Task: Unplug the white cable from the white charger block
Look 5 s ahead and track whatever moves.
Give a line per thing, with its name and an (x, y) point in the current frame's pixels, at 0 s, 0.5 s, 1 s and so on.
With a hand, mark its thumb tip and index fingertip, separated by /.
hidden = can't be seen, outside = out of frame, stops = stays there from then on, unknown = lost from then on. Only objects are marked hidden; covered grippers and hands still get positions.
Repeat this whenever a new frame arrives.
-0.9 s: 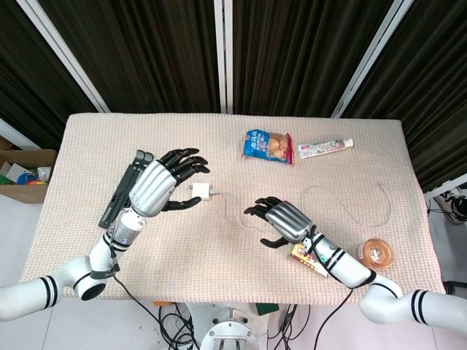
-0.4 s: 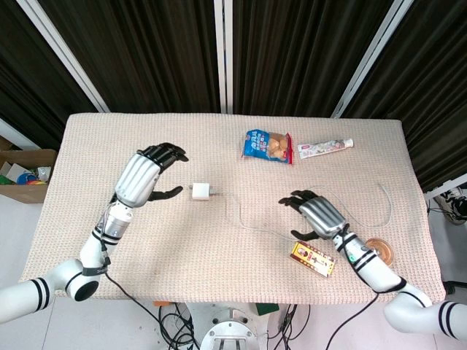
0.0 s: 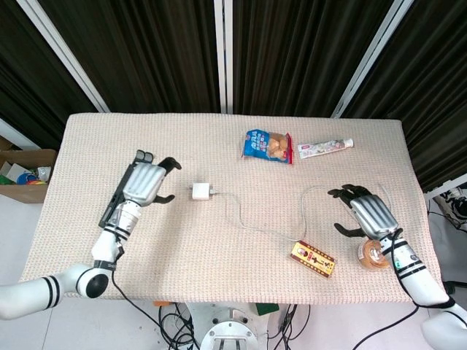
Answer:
white charger block: (201, 191) (201, 191) (202, 187) (202, 187) (204, 185) (212, 184) (225, 183) (233, 182) (237, 182) (238, 182) (228, 179)
left robot hand: (174, 197)/(180, 168) (194, 205)/(201, 176) (196, 196)/(201, 169) (198, 196)/(203, 174) (201, 194)/(205, 174) (209, 194)/(213, 173) (222, 194)/(225, 172) (230, 193)/(234, 172) (234, 192)/(238, 171) (234, 192)/(238, 171) (224, 190)/(229, 168)
right robot hand: (336, 225)/(328, 192) (342, 222)/(337, 190) (346, 222)/(341, 190) (347, 223)/(343, 192) (342, 221)/(337, 191) (313, 207)/(309, 179) (270, 196)/(270, 173) (250, 192)/(253, 176) (247, 190)/(251, 178) (247, 189)/(250, 181) (254, 188)/(257, 181)

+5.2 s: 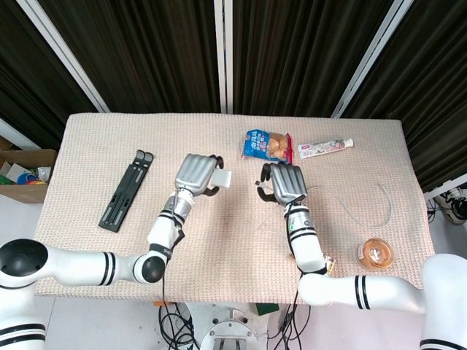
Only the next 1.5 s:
white charger block: (221, 178) (198, 183) (194, 184) (194, 184)
left robot hand: (217, 188)/(222, 167) (196, 192)/(199, 173) (159, 184)/(165, 155) (104, 200)/(105, 167)
right robot hand: (259, 188)/(262, 181) (266, 185)/(269, 179) (276, 180)/(278, 155) (333, 195)/(338, 155)

